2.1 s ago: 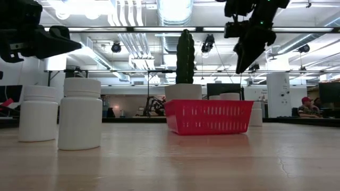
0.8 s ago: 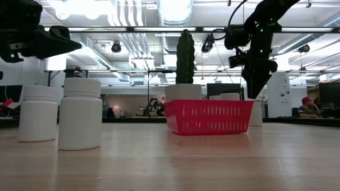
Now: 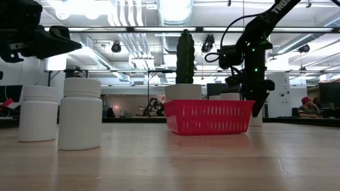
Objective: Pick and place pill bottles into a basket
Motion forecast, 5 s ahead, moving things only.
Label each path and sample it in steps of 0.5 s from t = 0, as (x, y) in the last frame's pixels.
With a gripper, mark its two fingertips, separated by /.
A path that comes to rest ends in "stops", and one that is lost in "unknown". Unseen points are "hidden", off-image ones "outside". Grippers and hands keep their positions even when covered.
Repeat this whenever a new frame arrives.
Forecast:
white pill bottle: (255, 114) (255, 108) (250, 86) (232, 67) (215, 69) (205, 81) (204, 87) (204, 91) (200, 101) (194, 106) (193, 107)
robot's right gripper: (254, 117)/(251, 116) (253, 112)/(251, 111) (249, 90)/(246, 91) (232, 63)/(227, 66) (209, 62)/(203, 65) (203, 85)/(196, 86) (205, 94)/(198, 93) (204, 94)/(198, 94) (205, 95)/(197, 94) (204, 95)/(196, 94) (199, 93)/(192, 93)

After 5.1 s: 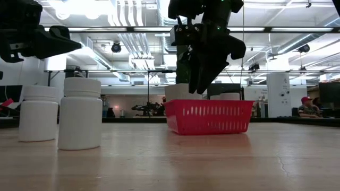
white pill bottle: (193, 107) (194, 109) (194, 111) (194, 114) (195, 118) stops
robot's right gripper: (199, 93)/(192, 93) (199, 93)/(192, 93) (197, 89)/(193, 92) (188, 86)/(191, 91) (186, 87)/(194, 92) (190, 89)/(199, 93) (193, 90)/(204, 94) (182, 84)/(193, 86) (182, 82)/(195, 84) (181, 83)/(195, 86) (187, 100)/(203, 101)

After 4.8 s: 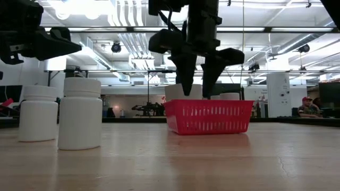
white pill bottle: (195, 120) (195, 120) (195, 120) (195, 120) (193, 120) (188, 120) (185, 121) (184, 121) (184, 121) (183, 121) (181, 121)
red plastic basket: (208, 117) (208, 117) (208, 117) (208, 117) (207, 117) (204, 117) (202, 117) (202, 117) (202, 117) (200, 117) (196, 117)
white pill bottle: (229, 112) (229, 112) (230, 112) (230, 112) (228, 112) (226, 112) (224, 112) (224, 112) (223, 112) (222, 112) (219, 112)
white pill bottle: (219, 112) (219, 112) (219, 112) (219, 112) (218, 112) (214, 112) (212, 112) (211, 112) (211, 112) (210, 113) (207, 113)
robot's right gripper: (189, 94)/(205, 96) (187, 110)/(203, 111) (189, 115)/(204, 115) (190, 119)/(201, 119) (191, 118)/(196, 118) (189, 109)/(194, 109) (196, 97)/(197, 97) (177, 95)/(179, 96) (171, 102)/(183, 105) (172, 112)/(186, 114) (174, 125)/(188, 125)

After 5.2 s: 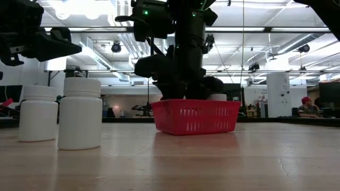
white pill bottle: (180, 121) (173, 100) (166, 80) (139, 55) (137, 14) (158, 4) (157, 14) (156, 22) (156, 25) (155, 32) (158, 39)
robot's left gripper: (78, 54)/(78, 54) (78, 54)/(78, 54) (78, 54)/(78, 54) (78, 54)/(78, 54) (78, 54)/(78, 54) (78, 54)/(78, 55) (78, 55)/(78, 55) (79, 54)/(78, 54) (83, 33)/(82, 33) (93, 38)/(92, 36) (101, 44)/(95, 36)
robot's right gripper: (175, 126)/(188, 127) (178, 122)/(186, 122) (172, 87)/(178, 87) (138, 58)/(144, 57) (133, 17)/(136, 22) (155, 3)/(155, 9) (153, 14)/(153, 19) (153, 22)/(153, 27) (153, 25)/(153, 30) (153, 33)/(153, 38) (153, 41)/(153, 45)

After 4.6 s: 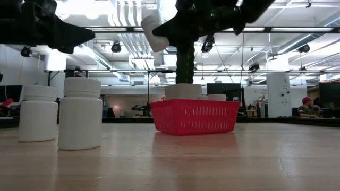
white pill bottle: (155, 33) (159, 40) (163, 47) (163, 56) (157, 59) (153, 55) stops
robot's left gripper: (95, 40)/(93, 38) (102, 44)/(96, 35) (122, 45)/(115, 34) (141, 47)/(135, 37) (149, 52)/(144, 42) (149, 53)/(145, 43) (154, 54)/(150, 45) (153, 50)/(151, 45) (153, 51)/(151, 45) (152, 54)/(150, 45) (152, 56)/(150, 48)
robot's right gripper: (153, 34)/(152, 39) (154, 41)/(154, 45) (163, 43)/(162, 48) (165, 61)/(164, 65) (155, 57)/(154, 61) stops

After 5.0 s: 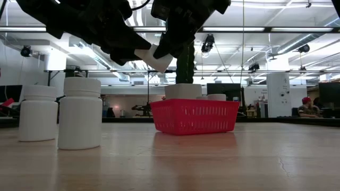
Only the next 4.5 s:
white pill bottle: (154, 56) (152, 54) (153, 54) (153, 55) (154, 56) (154, 56) (152, 59) (149, 64) (150, 63) (155, 64)
robot's left gripper: (152, 56)/(150, 48) (151, 57)/(150, 51) (152, 56)/(150, 47) (154, 54)/(152, 45) (153, 54)/(152, 48) (153, 54)/(152, 49) (151, 55)/(150, 50) (147, 61)/(146, 57) (149, 58)/(148, 54) (155, 62)/(153, 59)
robot's right gripper: (155, 56)/(154, 59) (154, 55)/(153, 58) (155, 55)/(154, 59) (155, 55)/(153, 58) (155, 56)/(154, 59) (155, 55)/(154, 59) (161, 47)/(159, 53) (157, 24)/(155, 31) (174, 4)/(172, 9) outside/(186, 0)

